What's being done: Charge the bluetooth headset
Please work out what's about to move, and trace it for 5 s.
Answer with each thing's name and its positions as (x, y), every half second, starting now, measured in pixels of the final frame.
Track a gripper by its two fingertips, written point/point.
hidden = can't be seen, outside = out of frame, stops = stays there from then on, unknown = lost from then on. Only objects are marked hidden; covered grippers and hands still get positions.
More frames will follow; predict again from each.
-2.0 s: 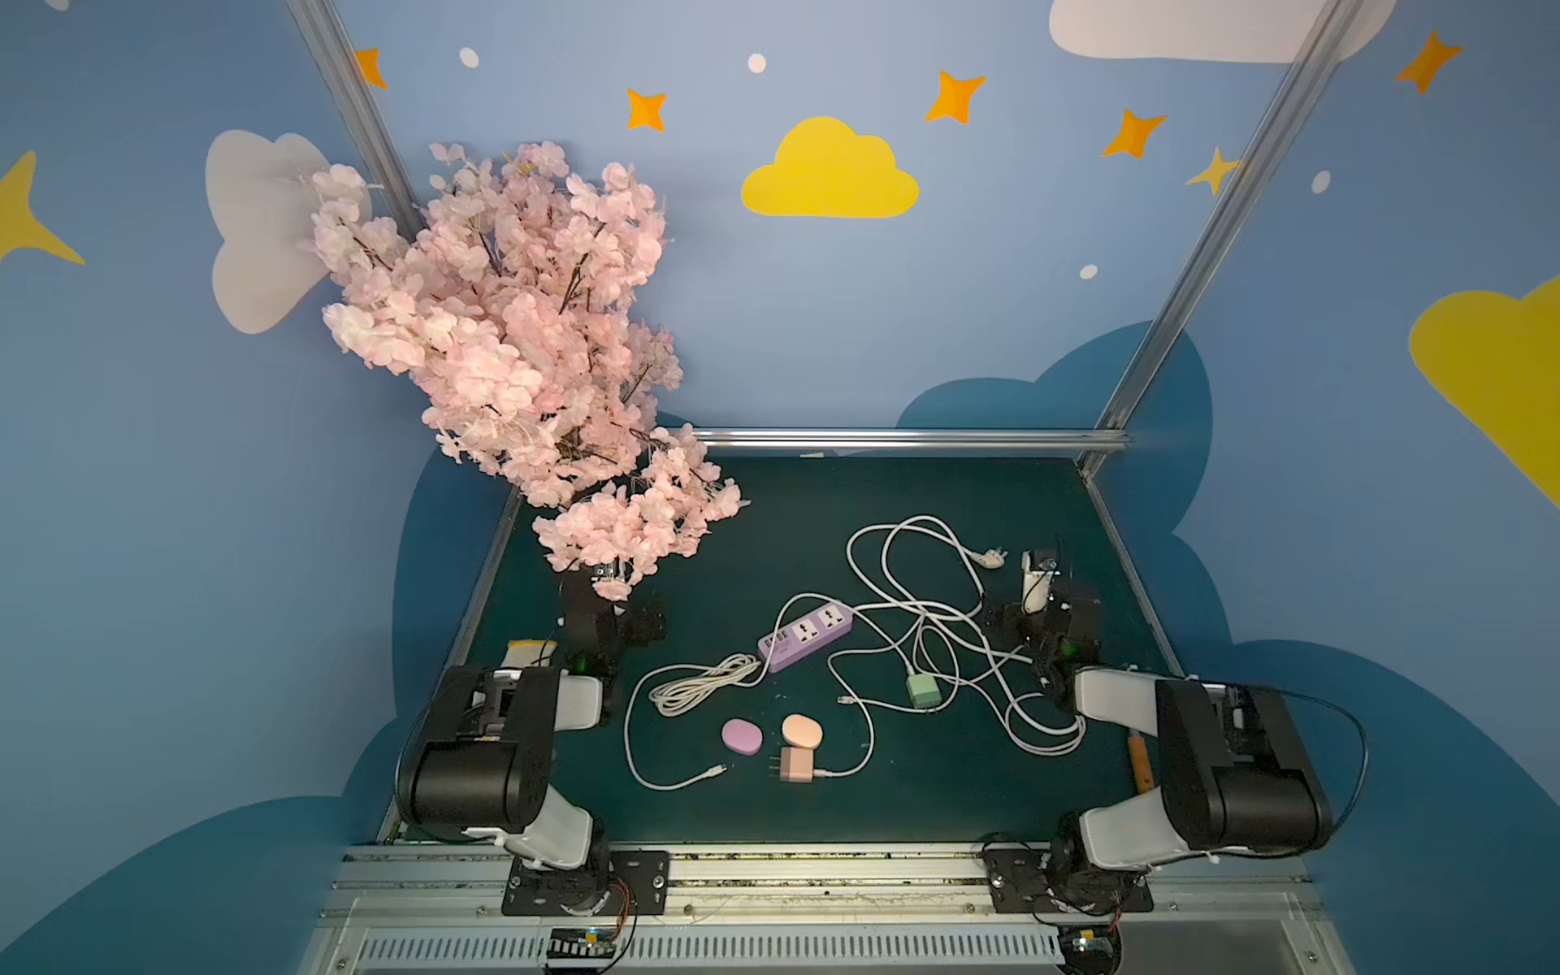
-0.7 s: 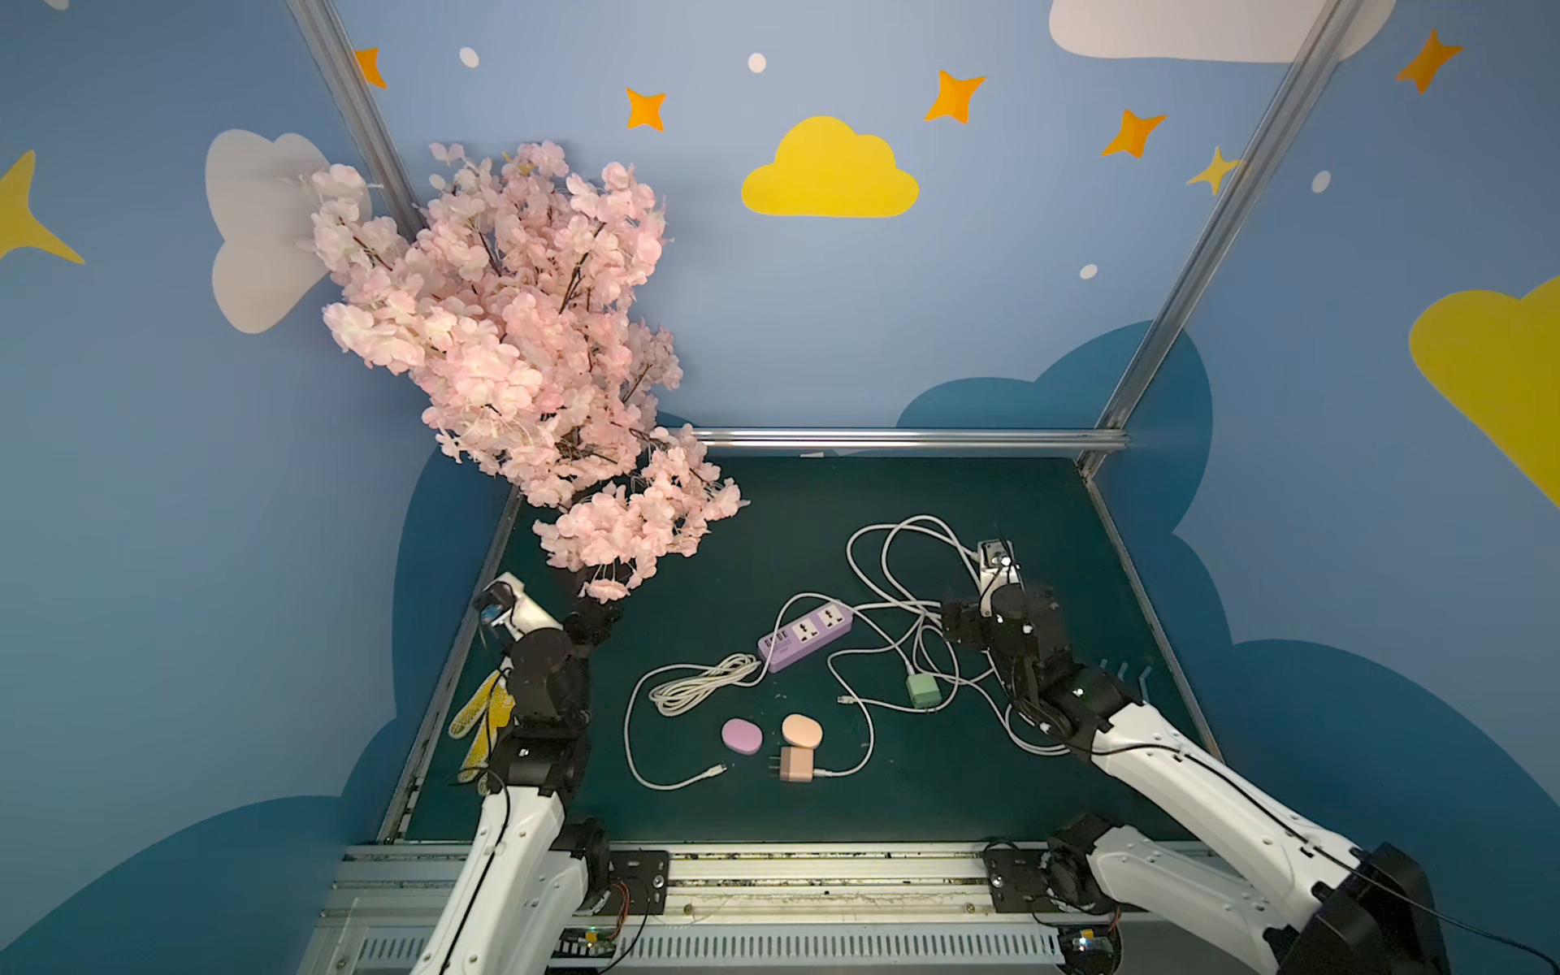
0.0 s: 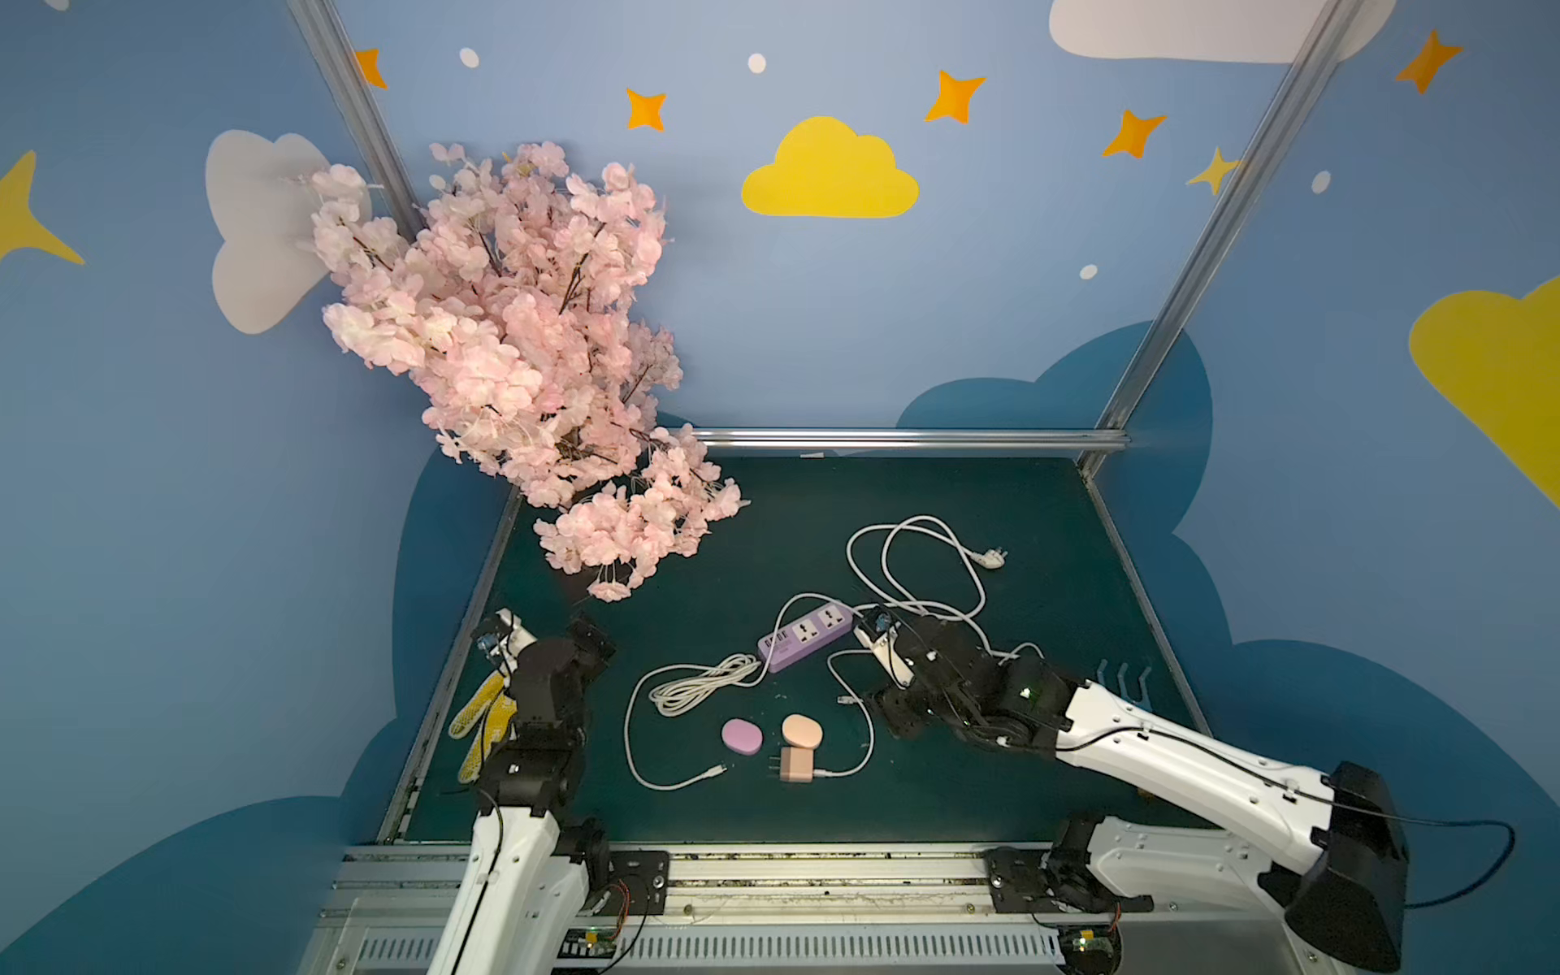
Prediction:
green charger plug: hidden (924, 690) (924, 690) (924, 690) (924, 690) (918, 690) (889, 659) (865, 620) (858, 576) (844, 602) (839, 609)
bundled white charging cable: (712, 682) (712, 682) (712, 682) (712, 682) (712, 682) (712, 682) (714, 675) (724, 661) (780, 593) (799, 594) (797, 597)
left gripper: (587, 629)/(612, 651) (634, 612)/(656, 636) (661, 600)/(679, 627) (679, 586)/(691, 613) (686, 583)/(696, 612) (697, 583)/(705, 612) (721, 585)/(724, 614) (773, 587)/(772, 620) (832, 612)/(819, 646) (850, 603)/(837, 639) (851, 609)/(838, 639)
right gripper: (882, 719)/(899, 695) (899, 687)/(934, 675) (905, 678)/(941, 669) (909, 666)/(941, 659) (883, 631)/(911, 626) (874, 620)/(889, 617) (875, 600)/(885, 593) (867, 575)/(875, 566) (859, 507)/(861, 498) (840, 520)/(842, 511) (829, 519)/(832, 510)

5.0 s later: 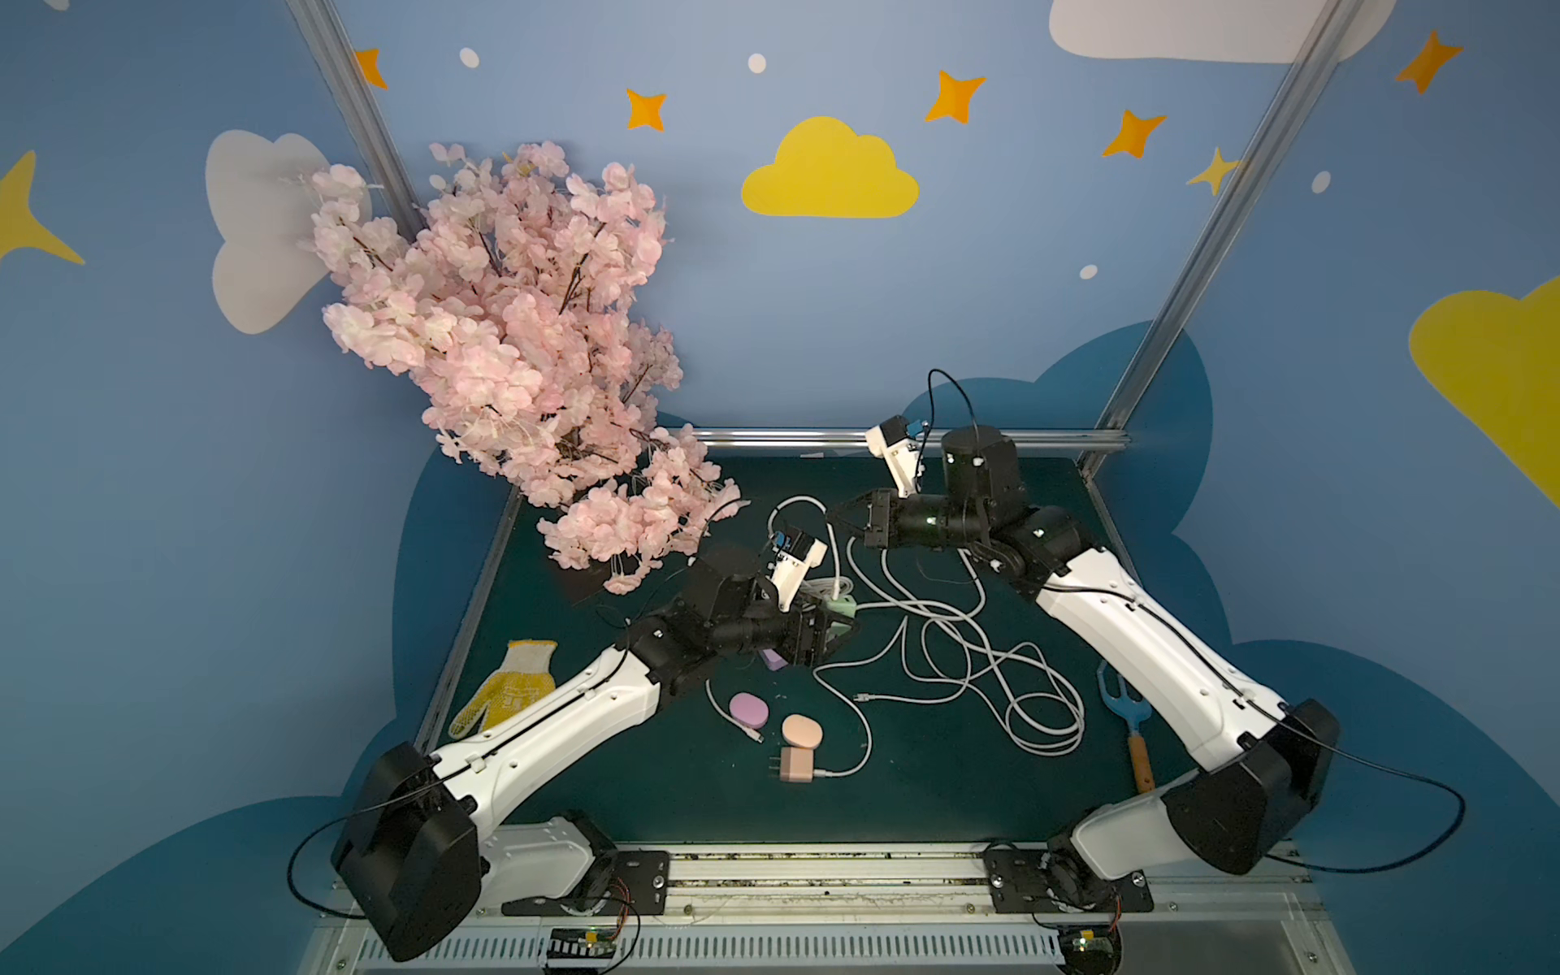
green charger plug: (838, 609) (841, 605) (833, 602) (826, 602) (829, 602) (827, 604) (821, 569) (824, 467) (832, 491) (850, 547) (842, 600)
bundled white charging cable: (797, 597) (795, 597) (792, 600) (790, 600) (789, 600) (786, 602) (792, 597) (802, 580) (801, 581) (790, 560) (792, 580)
left gripper: (851, 609)/(838, 639) (839, 614)/(827, 636) (828, 609)/(824, 624) (824, 607)/(819, 622) (823, 607)/(818, 622) (814, 609)/(805, 635) (805, 623)/(789, 657) (816, 619)/(797, 645) (803, 583)/(794, 598) (785, 556)/(777, 573) (787, 627)/(775, 655)
right gripper: (829, 519)/(831, 509) (826, 512)/(829, 500) (826, 529)/(831, 502) (824, 596)/(826, 567) (822, 612)/(819, 588) (823, 616)/(819, 593) (819, 582)/(816, 560) (822, 479)/(822, 457) (830, 503)/(830, 481) (848, 559)/(848, 537) (837, 612)/(844, 590)

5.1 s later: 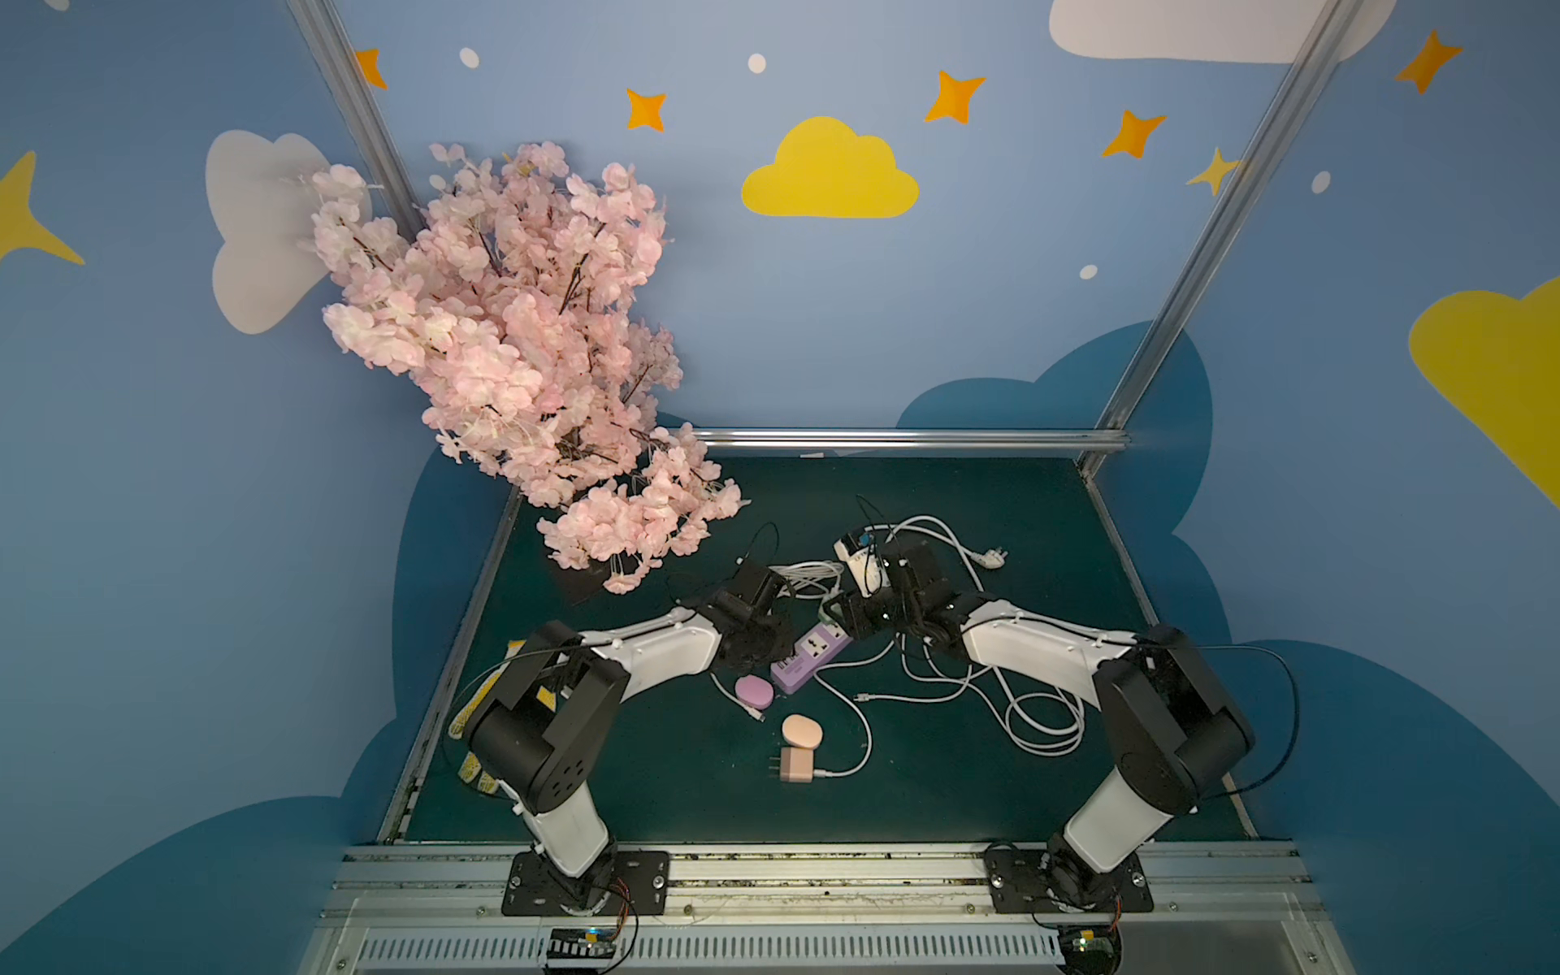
left gripper: (787, 636)/(775, 665) (787, 645)/(789, 672) (784, 653)/(798, 677) (782, 656)/(799, 678) (782, 656)/(799, 678) (784, 653)/(804, 674) stops

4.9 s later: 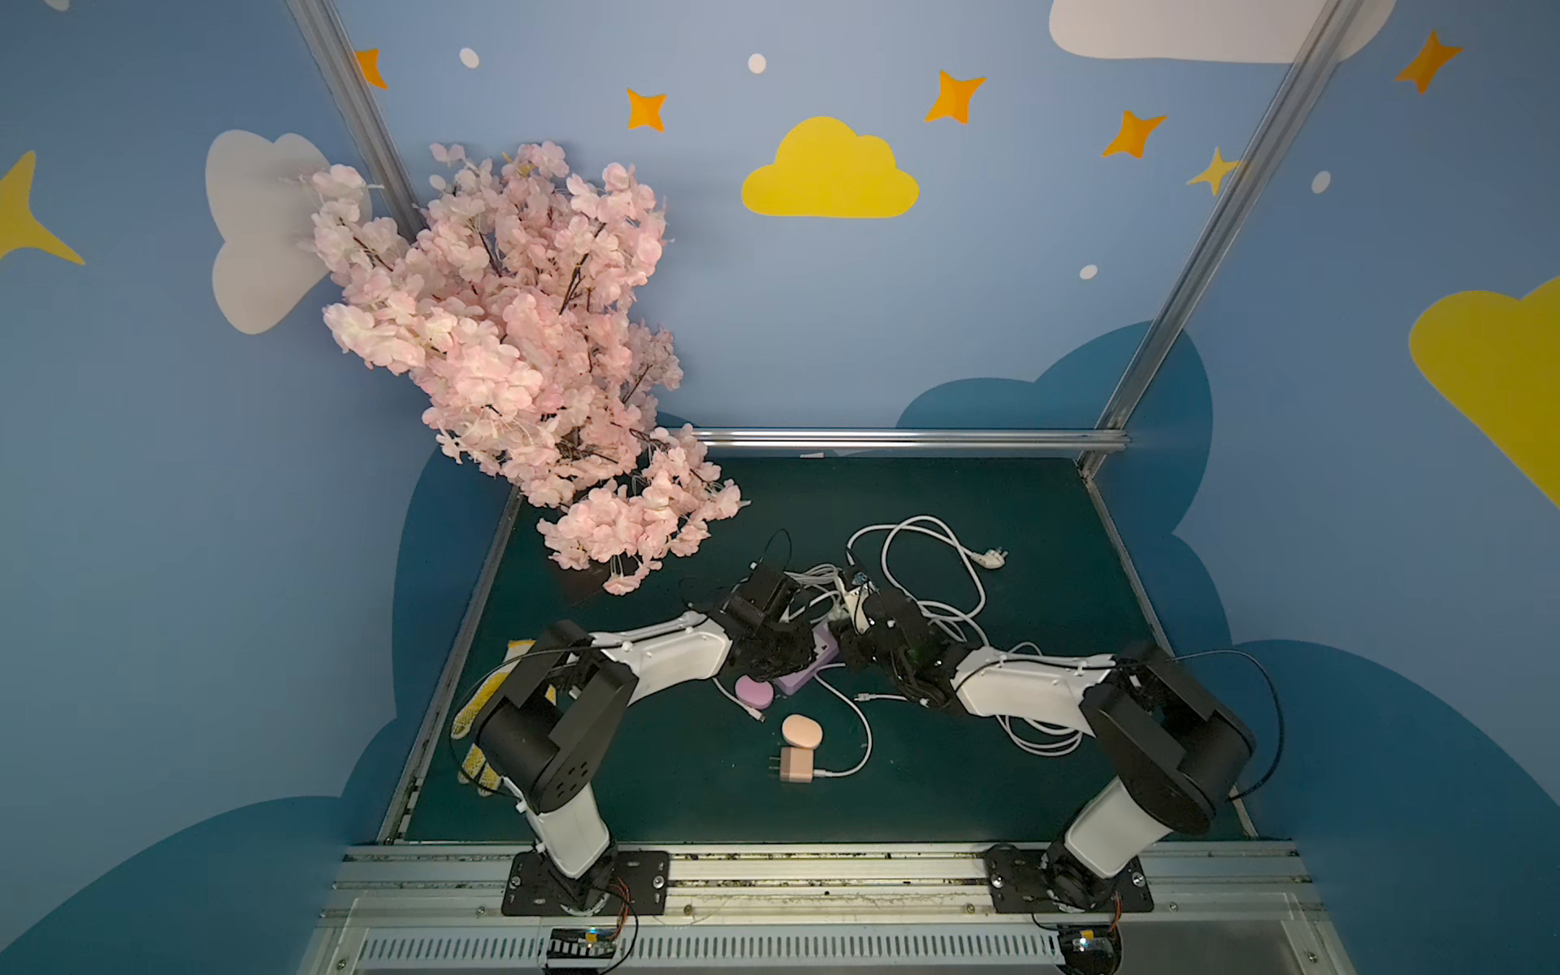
green charger plug: (838, 612) (838, 614) (829, 612) (804, 586) stops
bundled white charging cable: (797, 587) (797, 587) (792, 585) (772, 573) stops
purple power strip: (809, 653) (807, 651) (797, 641) (775, 616) stops
left gripper: (785, 646)/(809, 665) (782, 643)/(807, 663) (773, 639)/(795, 661) (752, 611)/(774, 628) (747, 608)/(765, 625) (739, 604)/(754, 624) (732, 613)/(743, 634) (703, 635)/(712, 660) (661, 665)/(668, 695) stops
right gripper: (831, 624)/(846, 602) (829, 626)/(846, 607) (821, 624)/(836, 604) (797, 599)/(811, 579) (796, 603)/(811, 584) (807, 639)/(824, 619) (833, 651)/(848, 629) (801, 672)/(821, 651) (731, 700)/(760, 680) stops

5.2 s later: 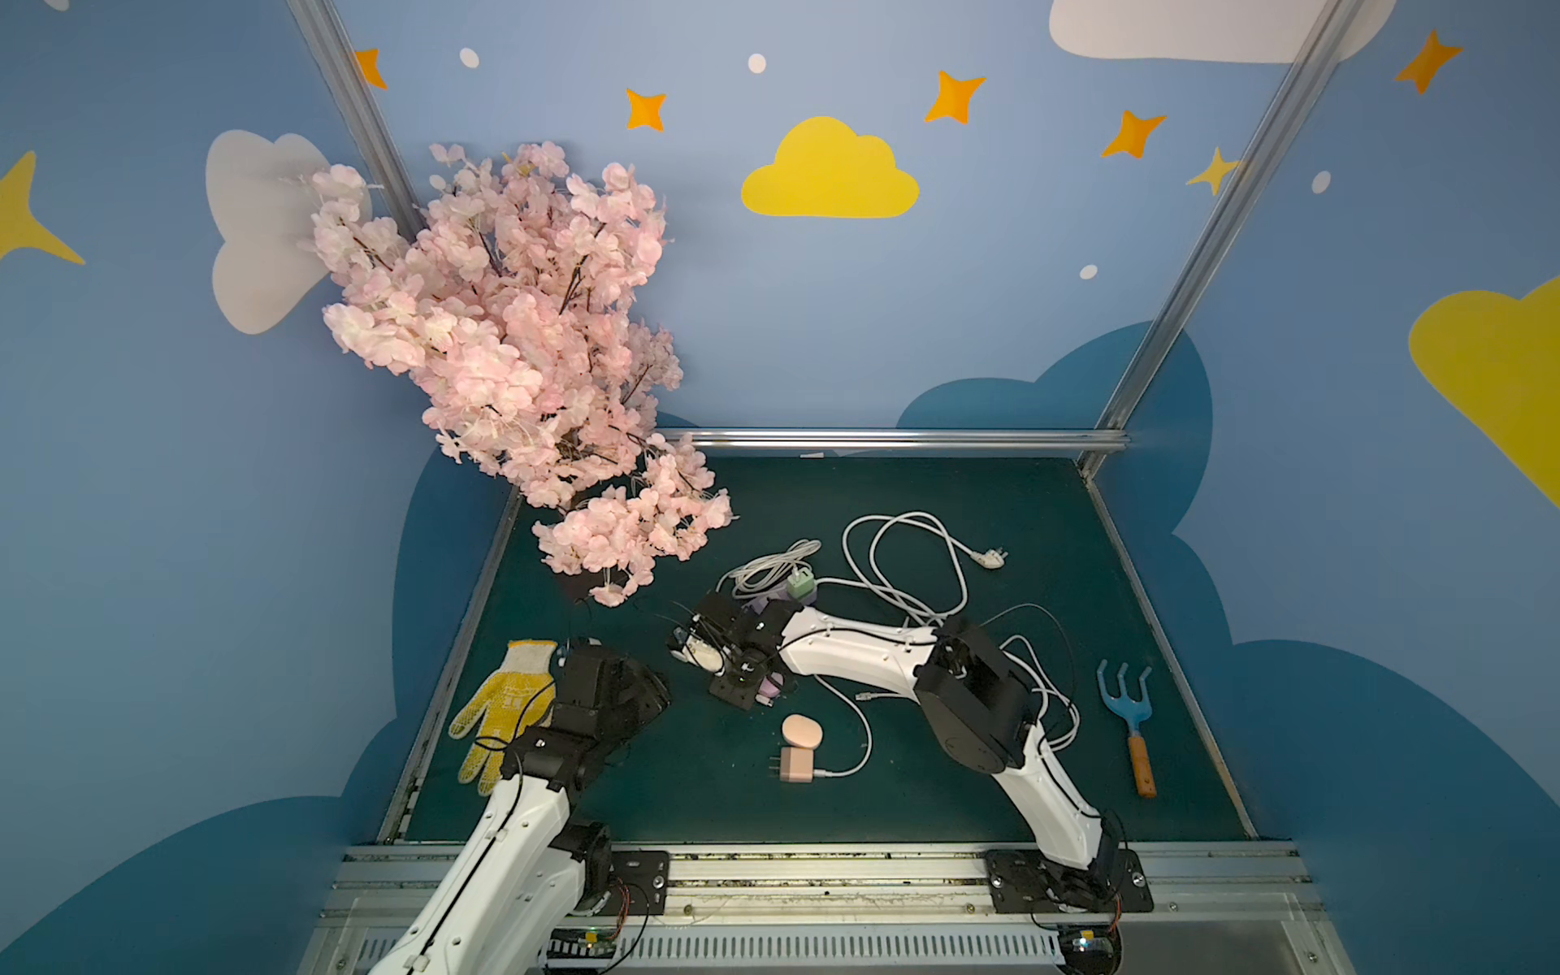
left gripper: (658, 678)/(665, 707) (673, 665)/(682, 695) (687, 643)/(700, 675) (709, 639)/(718, 670) (720, 630)/(725, 664) (726, 631)/(725, 665) (736, 630)/(731, 663) (746, 614)/(740, 646) (749, 608)/(742, 640) (745, 613)/(740, 647) (737, 625)/(734, 659)
right gripper: (734, 702)/(768, 680) (746, 697)/(773, 678) (753, 675)/(778, 663) (772, 685)/(791, 666) (784, 694)/(798, 670) (773, 696)/(787, 669) stops

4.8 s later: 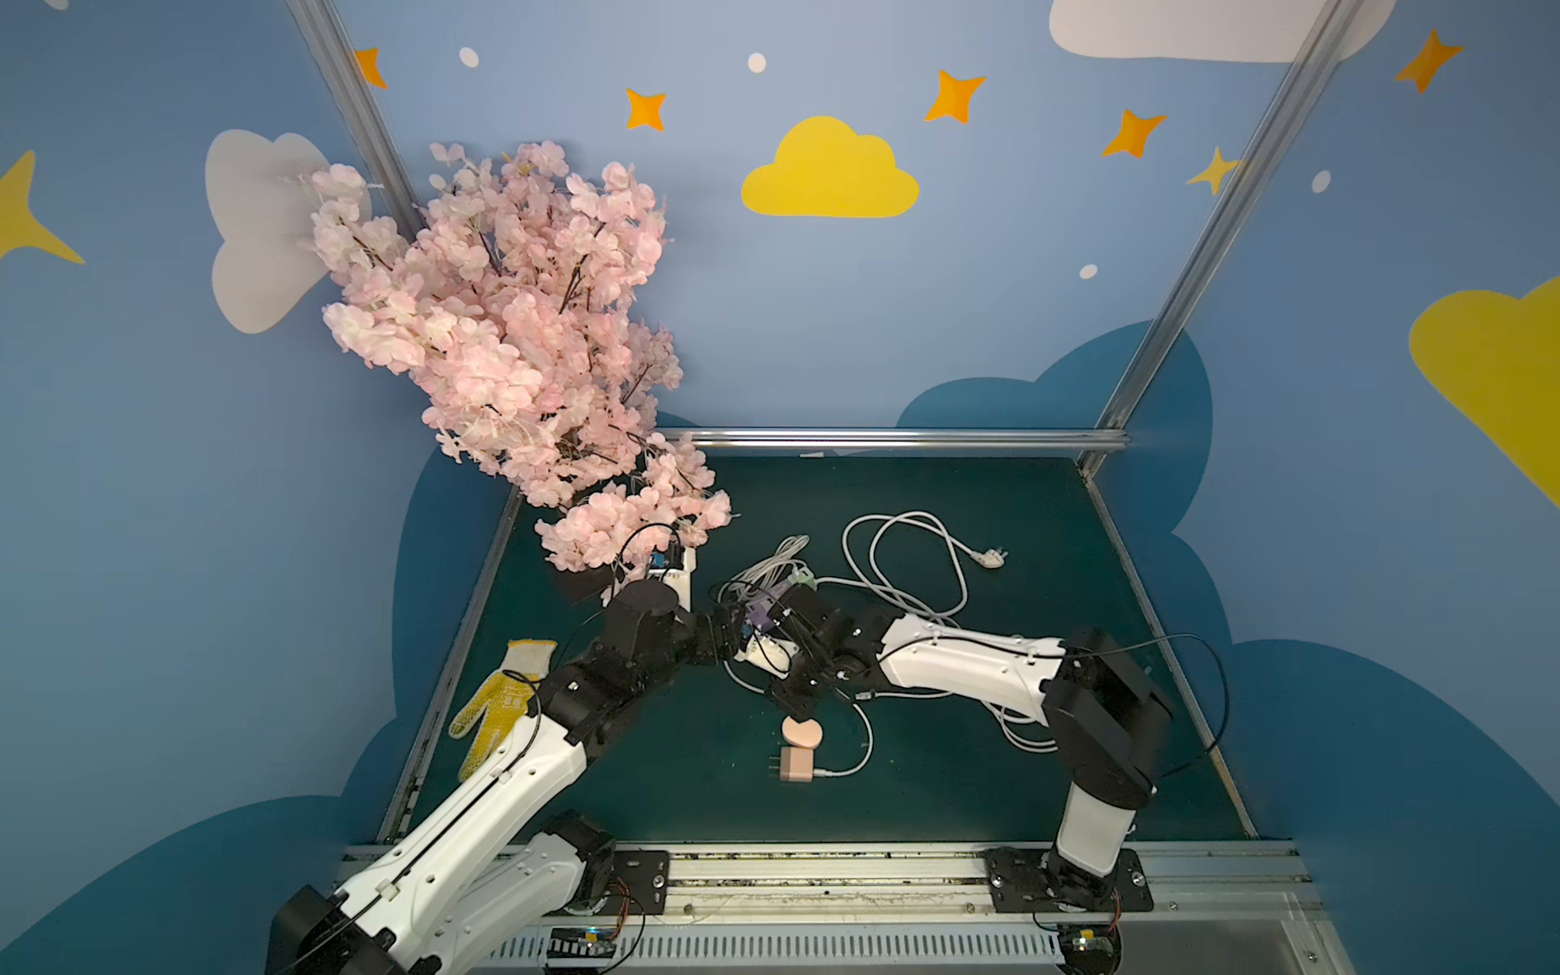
left gripper: (743, 617)/(739, 651) (727, 637)/(728, 671) (713, 646)/(717, 678) (710, 651)/(715, 682) (717, 663)/(723, 690) (721, 666)/(729, 691) (724, 665)/(731, 688) (741, 676)/(743, 694) (754, 683)/(754, 698) (764, 687)/(763, 701) (773, 692)/(770, 704)
right gripper: (775, 702)/(792, 675) (769, 698)/(788, 673) (760, 697)/(782, 674) (754, 697)/(778, 676) (749, 687)/(772, 669) (751, 671)/(771, 653) (759, 668)/(776, 649) stops

